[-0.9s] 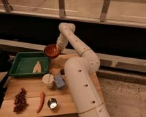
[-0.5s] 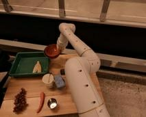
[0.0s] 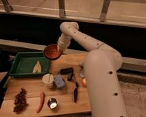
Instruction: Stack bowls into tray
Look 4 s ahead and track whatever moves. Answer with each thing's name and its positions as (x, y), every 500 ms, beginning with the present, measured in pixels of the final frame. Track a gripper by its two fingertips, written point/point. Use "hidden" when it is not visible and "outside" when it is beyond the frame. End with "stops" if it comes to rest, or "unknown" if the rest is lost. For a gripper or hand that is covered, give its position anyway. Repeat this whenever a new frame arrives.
red-brown bowl: (53, 52) (51, 53) (45, 55) (39, 57) (38, 58) (38, 59) (38, 60) (38, 61) (39, 61)
robot's right gripper: (61, 53)/(62, 53) (61, 53)/(61, 53) (51, 55)/(52, 55) (47, 57)/(48, 57) (44, 58)/(44, 58) (43, 60)/(46, 59) (41, 60)/(51, 59) stops

